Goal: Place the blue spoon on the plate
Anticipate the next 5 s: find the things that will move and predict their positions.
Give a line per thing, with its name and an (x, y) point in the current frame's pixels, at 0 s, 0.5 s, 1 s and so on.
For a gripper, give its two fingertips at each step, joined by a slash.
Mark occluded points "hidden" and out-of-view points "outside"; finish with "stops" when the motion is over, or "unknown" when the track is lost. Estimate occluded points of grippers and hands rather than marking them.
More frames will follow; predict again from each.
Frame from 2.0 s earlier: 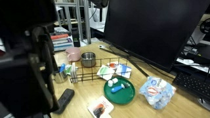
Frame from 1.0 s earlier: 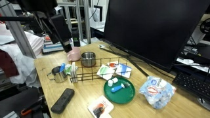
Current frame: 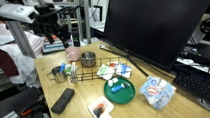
gripper: (67, 47)/(53, 43) (66, 55)/(52, 52) (66, 56)/(52, 52) (59, 64)/(45, 60) (63, 67)/(50, 63) (65, 69)/(53, 65) (64, 70)/(53, 66) (63, 70)/(54, 67) (64, 70)/(55, 67) (67, 69)/(56, 65) (67, 68)/(55, 65)

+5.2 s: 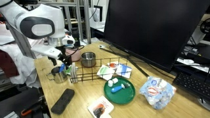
steel milk pitcher: (58, 75) (59, 75) (59, 74) (60, 73) (58, 72) (55, 74) (54, 75) stops
gripper: (67, 68)/(56, 65) (66, 67)/(61, 65) (66, 66)/(62, 65) (66, 66)/(63, 65) (65, 64)/(62, 62) (62, 67)/(59, 66) (63, 68)/(58, 66) (66, 68)/(54, 64) (65, 66)/(53, 62) (64, 67)/(52, 63) (64, 68)/(52, 64)

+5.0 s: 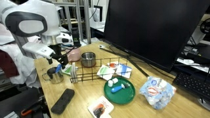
blue-handled spoon: (57, 72) (57, 72) (57, 72) (58, 72) (59, 71) (62, 65) (65, 56) (75, 49) (88, 46) (89, 52) (90, 55)
gripper: (64, 68)/(52, 64) (65, 69)/(53, 65) (65, 68)/(58, 66) (64, 68)/(61, 66) (65, 66)/(62, 65) (67, 62)/(63, 61) (70, 49)/(67, 48) (77, 38)/(74, 37) (94, 38)/(90, 37) (94, 43)/(91, 43) (94, 45)/(91, 44)

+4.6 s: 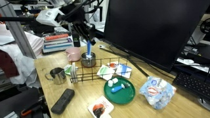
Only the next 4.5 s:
blue-handled spoon: (89, 53) (90, 56) (104, 71) (113, 77) (119, 81) (119, 82) (119, 85) (122, 91) (123, 95) (123, 95)
gripper: (94, 43)/(91, 43) (95, 47)/(92, 46) (110, 63)/(107, 62) (126, 73)/(122, 71) (126, 72)/(122, 71) (125, 73)/(122, 71) (128, 80)/(124, 78) (129, 84)/(125, 82) (136, 83)/(126, 78) (139, 81)/(126, 75)

